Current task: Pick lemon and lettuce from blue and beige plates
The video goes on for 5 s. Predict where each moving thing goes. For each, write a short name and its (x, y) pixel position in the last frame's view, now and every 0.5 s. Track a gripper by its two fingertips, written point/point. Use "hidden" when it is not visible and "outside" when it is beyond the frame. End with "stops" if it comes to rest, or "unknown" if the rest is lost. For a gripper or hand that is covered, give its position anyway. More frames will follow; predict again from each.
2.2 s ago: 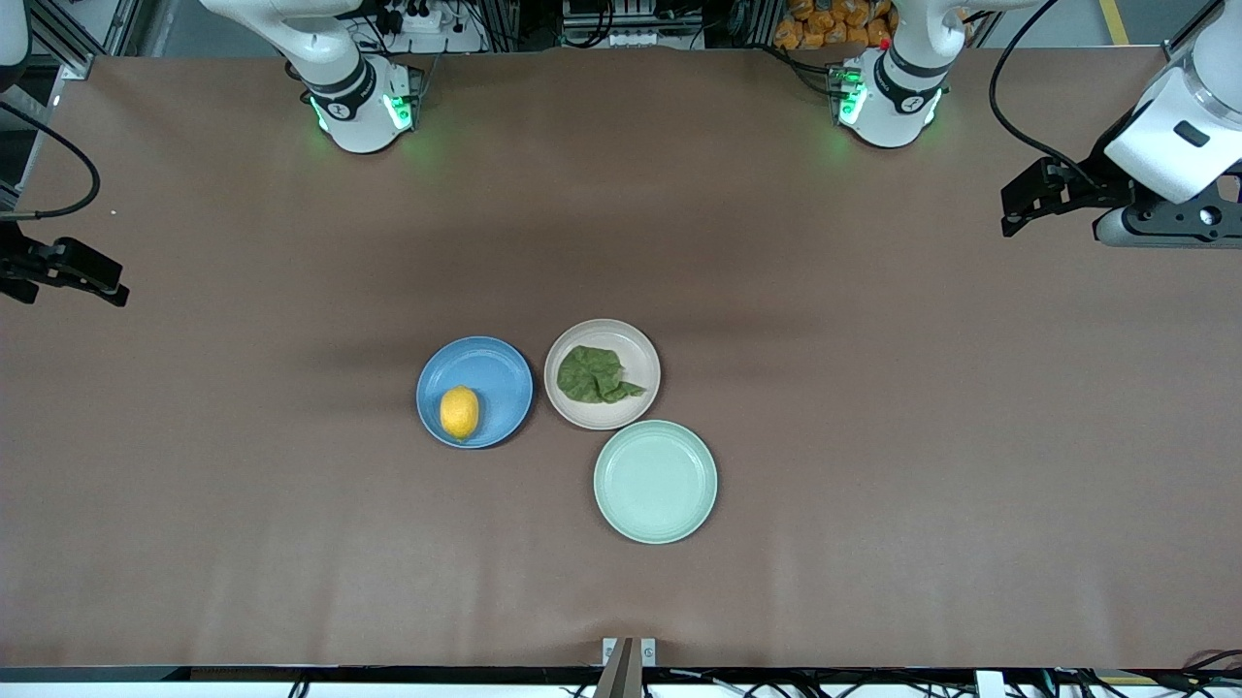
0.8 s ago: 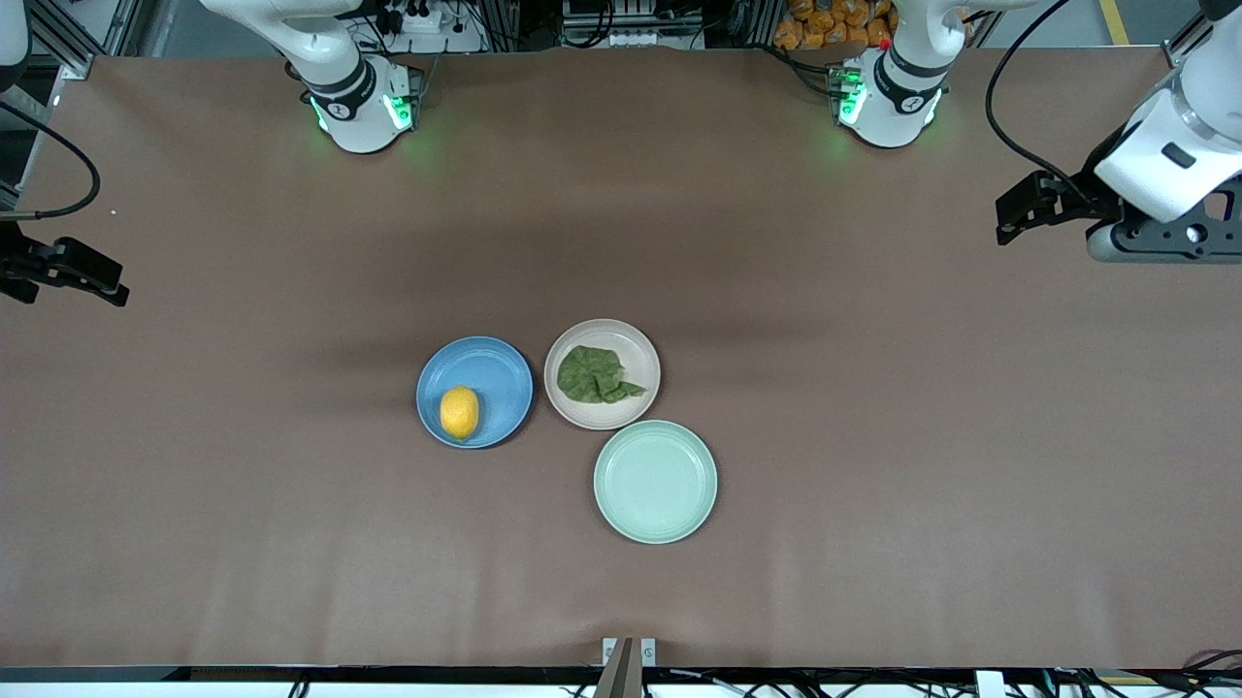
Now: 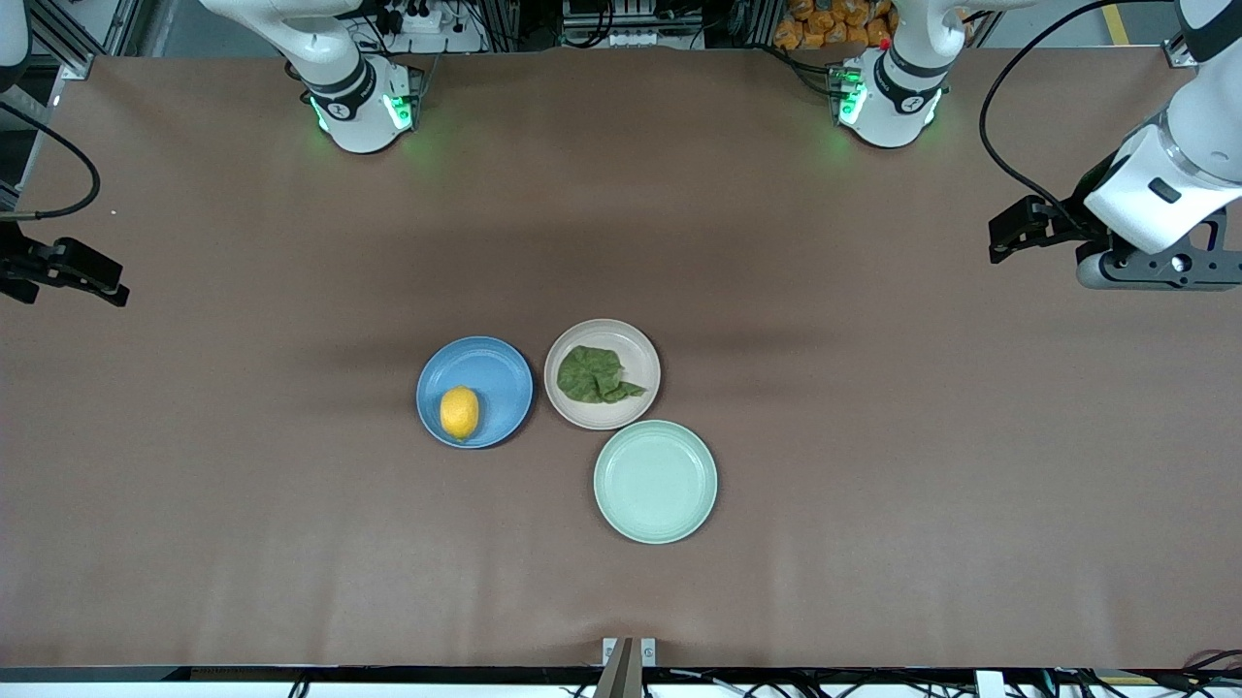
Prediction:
robot's left gripper: (995, 257)/(1075, 259) (987, 270)/(1066, 273) (974, 291)/(1051, 294) (938, 312)/(1006, 315) (915, 336)/(981, 339) (846, 364)/(909, 360) (801, 386)/(860, 374) (736, 397)/(789, 378) (701, 401)/(750, 378) (668, 406)/(714, 379) (633, 397)/(680, 377)
robot's right gripper: (39, 296)/(122, 298) (39, 297)/(123, 299) (41, 297)/(124, 300) (61, 301)/(139, 302) (82, 307)/(157, 306) (138, 318)/(211, 312) (210, 355)/(278, 346) (277, 388)/(341, 381) (346, 403)/(405, 398) (389, 409)/(445, 404) (419, 405)/(472, 400)

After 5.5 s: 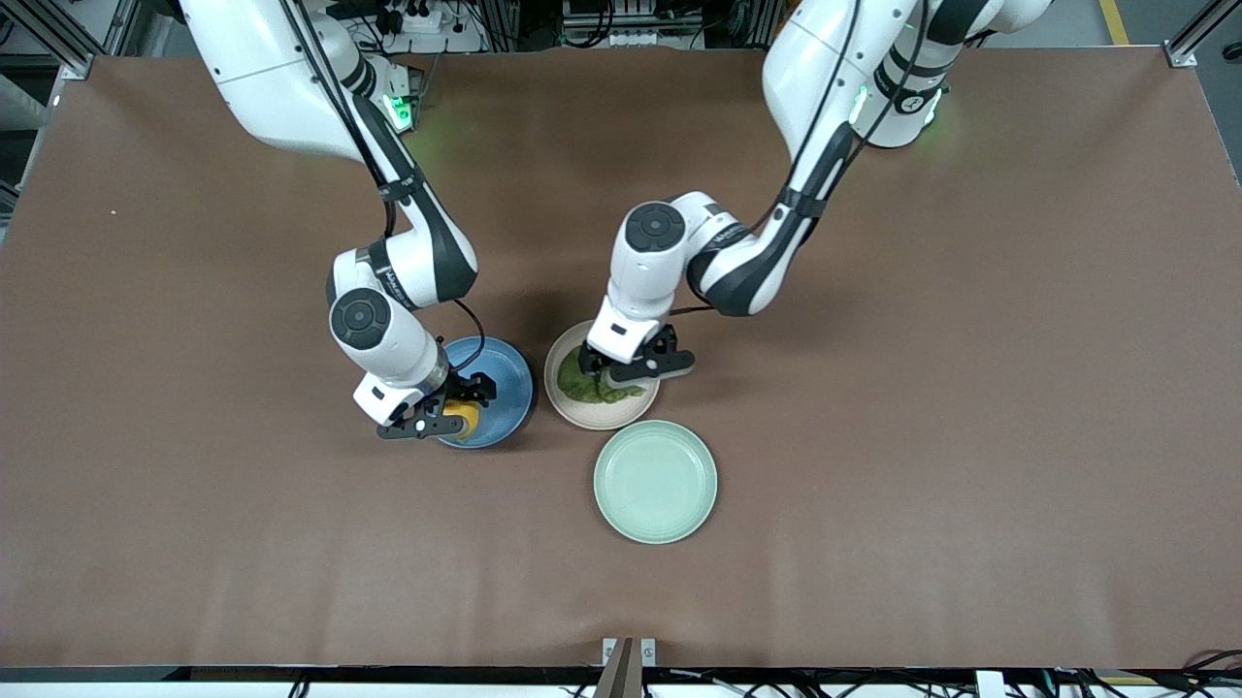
yellow lemon: (460, 411) (460, 411) (460, 411) (457, 413) (441, 421) (425, 428) (368, 438) (317, 446) (294, 447) (288, 435) (291, 418)
green lettuce leaf: (596, 376) (596, 376) (596, 376) (596, 376) (596, 376) (596, 376) (597, 378) (599, 381) (612, 378) (634, 367) (659, 359)
robot's left gripper: (595, 377)/(645, 367) (589, 376)/(638, 370) (586, 381)/(635, 375) (585, 383)/(633, 376) (583, 381)/(632, 374) (583, 380)/(631, 373) (598, 384)/(614, 381) (602, 381)/(603, 381) (620, 368)/(621, 368) (643, 350)/(644, 350) (654, 343)/(655, 343)
robot's right gripper: (433, 407)/(484, 402) (441, 410)/(491, 404) (446, 410)/(492, 405) (453, 411)/(485, 408) (449, 409)/(481, 406) (414, 418)/(447, 415) (348, 425)/(383, 419) (311, 432)/(346, 425) (285, 433)/(321, 426) (272, 429)/(306, 423) (284, 411)/(317, 405)

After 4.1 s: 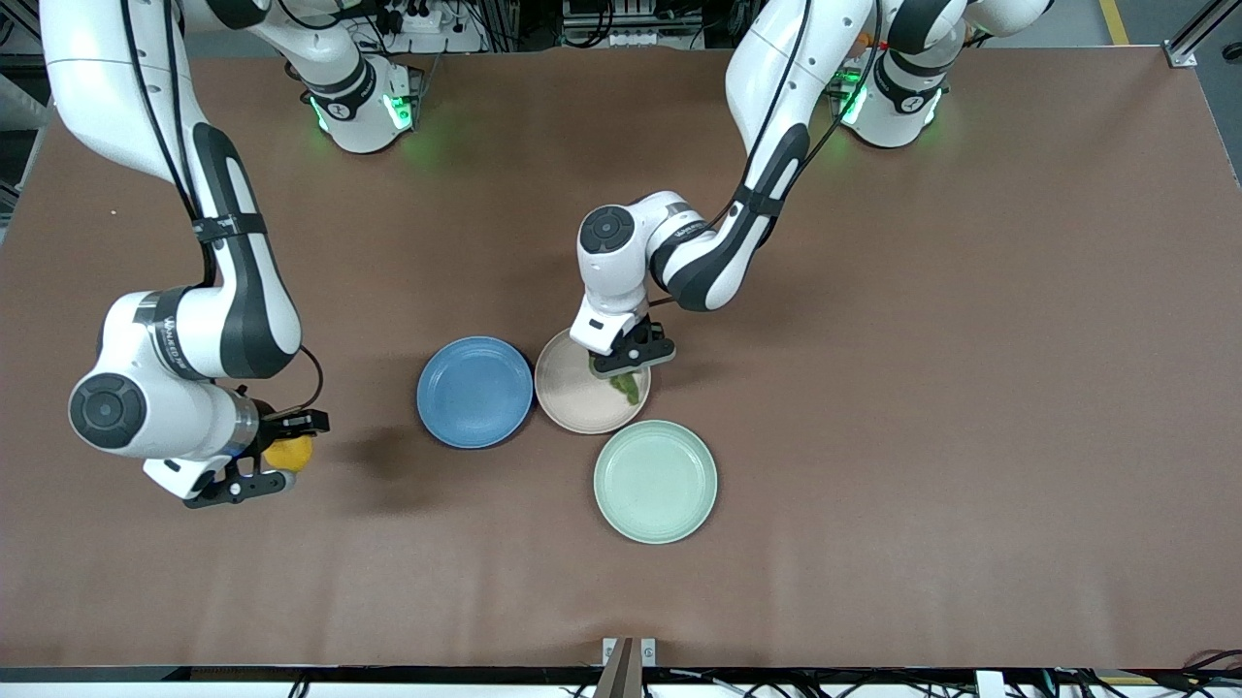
yellow lemon: (287, 448) (288, 429) (294, 416) stops
green lettuce leaf: (617, 376) (641, 364) (668, 362) (701, 377) (738, 395) (762, 399) (825, 401) (868, 388) (905, 377) (889, 385) (874, 394)
robot's left gripper: (627, 363)/(628, 362) (646, 347)/(647, 347) (663, 344)/(664, 344) (708, 374)/(709, 374) (734, 386)/(736, 385) (754, 392)/(755, 392) (824, 393)/(825, 393) (904, 393)/(905, 393) (905, 381)/(908, 381) (883, 379)/(925, 377) (911, 355)/(967, 347)
robot's right gripper: (279, 438)/(314, 431) (273, 423)/(307, 417) (288, 409)/(320, 403) (293, 412)/(325, 406) (292, 415)/(325, 409) (276, 415)/(327, 404) (242, 410)/(298, 398) (206, 375)/(266, 362) (154, 340)/(220, 327) (100, 307)/(172, 296) (82, 291)/(156, 289)

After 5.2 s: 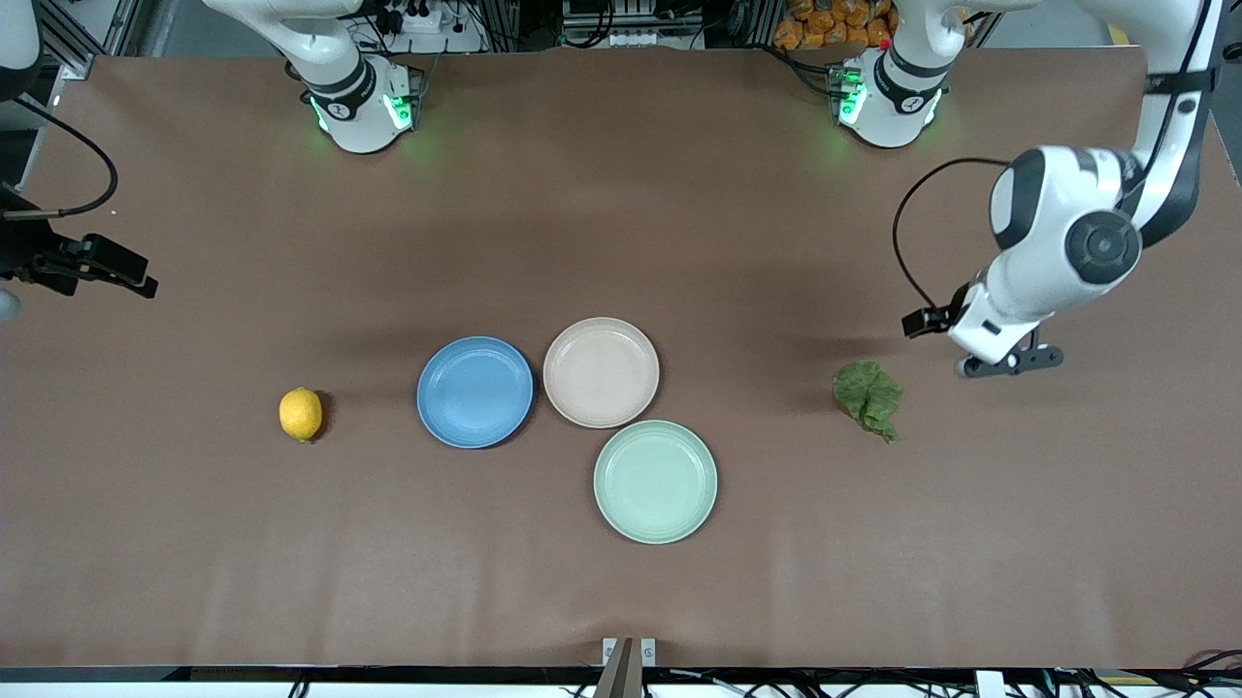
robot's left gripper: (912, 334)/(968, 326) (931, 314)/(988, 304) (958, 329)/(1023, 321) (990, 295)/(1065, 288) (1007, 233)/(1091, 234) (1016, 228)/(1102, 229) (1019, 227)/(1105, 228) (1017, 230)/(1103, 231) (1016, 232)/(1101, 233) (1013, 232)/(1099, 233) (1000, 228)/(1087, 231)
robot's right gripper: (78, 288)/(152, 290) (57, 292)/(138, 294) (56, 298)/(138, 299) (50, 297)/(132, 299) stops

